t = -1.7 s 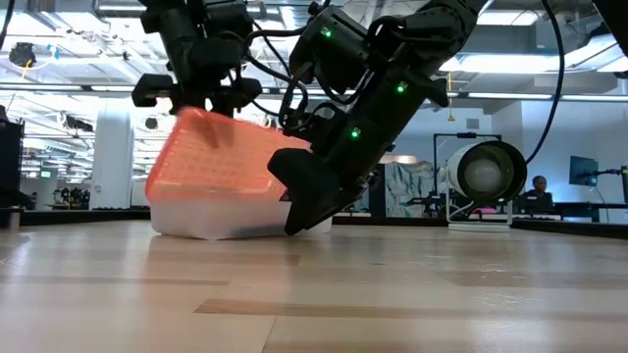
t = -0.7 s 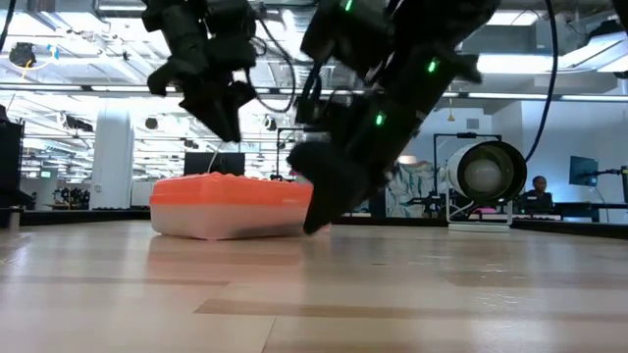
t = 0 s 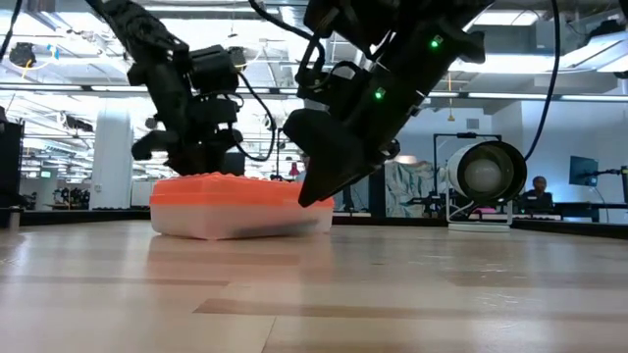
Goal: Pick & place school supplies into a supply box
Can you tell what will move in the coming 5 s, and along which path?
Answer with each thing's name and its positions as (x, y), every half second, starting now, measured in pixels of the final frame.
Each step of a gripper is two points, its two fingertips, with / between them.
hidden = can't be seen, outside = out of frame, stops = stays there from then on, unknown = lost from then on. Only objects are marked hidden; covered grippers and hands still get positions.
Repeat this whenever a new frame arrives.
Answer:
clear supply box with orange lid: (240, 206) (259, 207) (277, 208) (295, 209) (302, 209) stops
robot's left gripper: (223, 192)/(213, 195) (225, 215)/(214, 218) (237, 212)/(223, 214) (239, 206)/(223, 209) (241, 201)/(225, 204) (263, 112)/(251, 110) outside outside (165, 18)/(155, 8) (162, 42)/(150, 33) (163, 66)/(152, 58)
robot's right gripper: (303, 202)/(317, 196) (313, 214)/(327, 209) (375, 237)/(384, 226) (391, 236)/(399, 223) (432, 226)/(437, 210) (436, 144)/(433, 128) outside outside outside (441, 10)/(432, 21) (457, 54)/(445, 62)

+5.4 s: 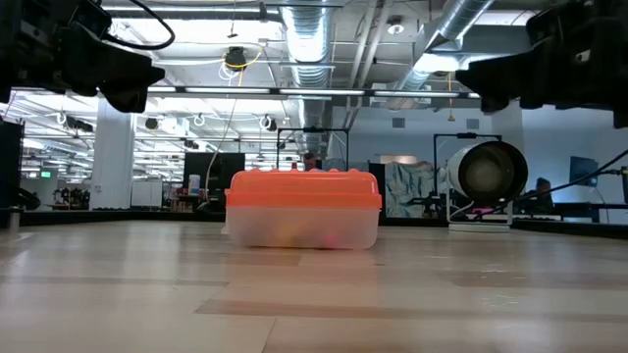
robot's left gripper: (163, 72)/(151, 64) (149, 68)/(136, 59) (148, 74)/(136, 66) (152, 73)/(140, 65) (156, 71)/(145, 64) (161, 80)/(152, 74) stops
robot's right gripper: (464, 70)/(453, 76) (482, 43)/(470, 50) (505, 35)/(492, 42) (507, 43)/(496, 51) (506, 46)/(494, 57) (491, 81)/(485, 89) stops

